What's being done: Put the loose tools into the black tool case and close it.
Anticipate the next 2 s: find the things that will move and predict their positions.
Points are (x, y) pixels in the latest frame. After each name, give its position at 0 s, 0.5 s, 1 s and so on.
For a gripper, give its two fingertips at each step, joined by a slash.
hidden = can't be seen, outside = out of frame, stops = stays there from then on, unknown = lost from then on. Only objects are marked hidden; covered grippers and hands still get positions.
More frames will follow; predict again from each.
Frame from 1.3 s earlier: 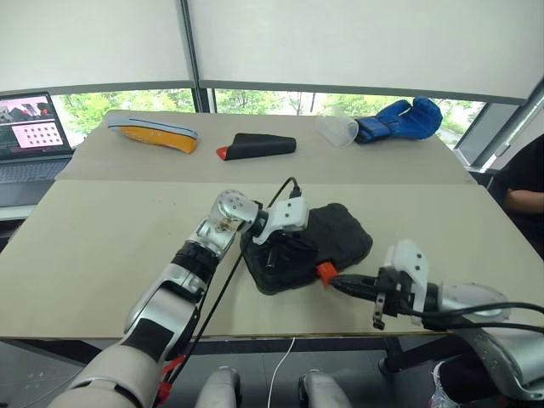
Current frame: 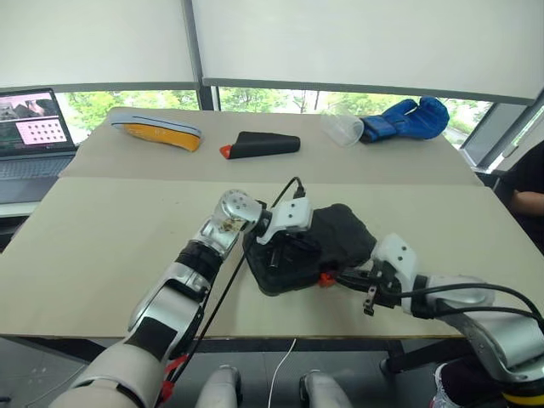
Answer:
black tool case with orange latch: (310, 249) (310, 249) (307, 249) (302, 246) (295, 244)
left gripper: (320, 245)/(319, 250) (322, 244)/(320, 249) (317, 243)/(315, 248) (293, 236)/(292, 245) (245, 225)/(243, 248)
right gripper: (336, 274)/(334, 278) (331, 277)/(329, 281) (330, 278)/(328, 282) (344, 271)/(339, 279) (381, 260)/(370, 280)

